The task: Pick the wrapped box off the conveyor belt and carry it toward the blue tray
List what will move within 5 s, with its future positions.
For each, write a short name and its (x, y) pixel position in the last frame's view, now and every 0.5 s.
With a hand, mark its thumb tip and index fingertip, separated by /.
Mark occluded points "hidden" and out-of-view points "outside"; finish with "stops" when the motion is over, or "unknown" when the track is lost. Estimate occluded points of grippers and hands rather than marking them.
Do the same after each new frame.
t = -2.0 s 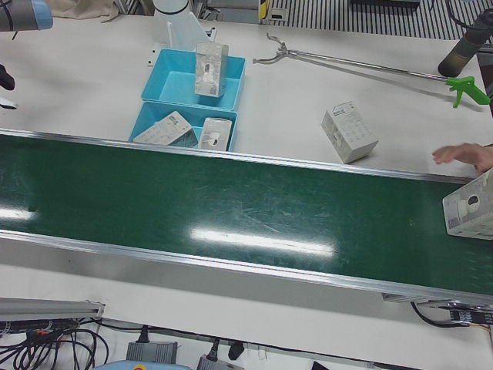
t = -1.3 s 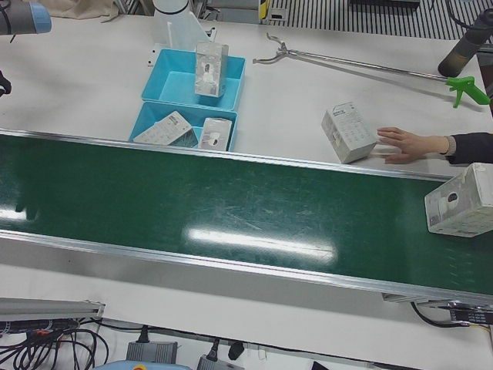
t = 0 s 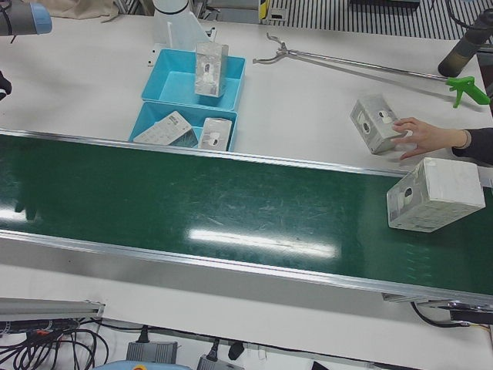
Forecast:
large wrapped white box: (434, 195) (412, 192) (390, 190) (368, 187) (349, 185) (331, 183) (312, 181) (292, 179) (272, 177) (252, 174) (235, 173)
small wrapped white box: (377, 124) (387, 121) (402, 117) (436, 110) (448, 105) (445, 100) (443, 96) (437, 105) (431, 115) (426, 123) (426, 123)
human hand (right): (401, 158)/(391, 140) (413, 136)/(406, 116) (425, 120)/(416, 101) (432, 129)/(407, 121) (434, 132)/(405, 126) (433, 130)/(406, 123) (431, 129)/(408, 121) (435, 127)/(415, 116) (439, 125)/(424, 112) (443, 125)/(431, 109) (444, 131)/(433, 109)

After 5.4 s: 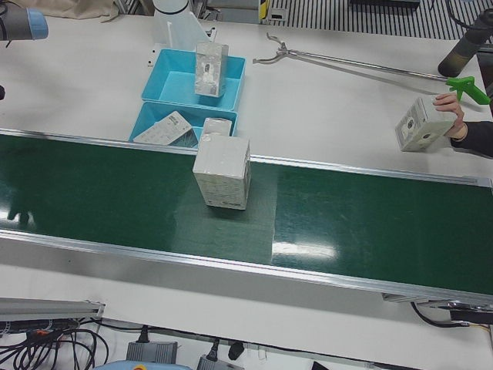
large wrapped white box: (223, 171) (199, 169) (183, 167) (167, 165) (149, 163) (132, 161) (115, 159) (99, 158) (82, 156) (65, 154) (49, 152)
black and white robot hand (left): (2, 96)/(0, 113) (2, 96)/(0, 113) (3, 96)/(0, 114) (3, 96)/(0, 114) (5, 97)/(0, 115) (7, 98)/(0, 117) (10, 98)/(0, 122) (14, 99)/(0, 128) (16, 99)/(0, 133) (16, 99)/(2, 137) (16, 99)/(2, 141)

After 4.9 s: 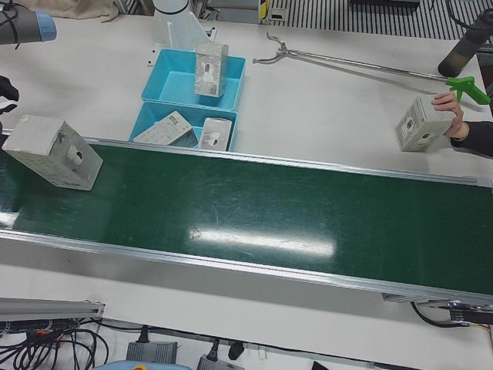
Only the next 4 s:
large wrapped white box: (52, 153) (41, 151) (30, 150) (19, 148) (15, 142) (49, 115) (83, 89) (118, 85) (145, 82)
black and white robot hand (left): (16, 99)/(2, 140) (17, 100)/(2, 144) (17, 101)/(1, 148) (18, 102)/(0, 152) (21, 100)/(16, 161) (39, 75)/(39, 129) (57, 51)/(62, 98) (88, 56)/(116, 105) (110, 60)/(156, 109)

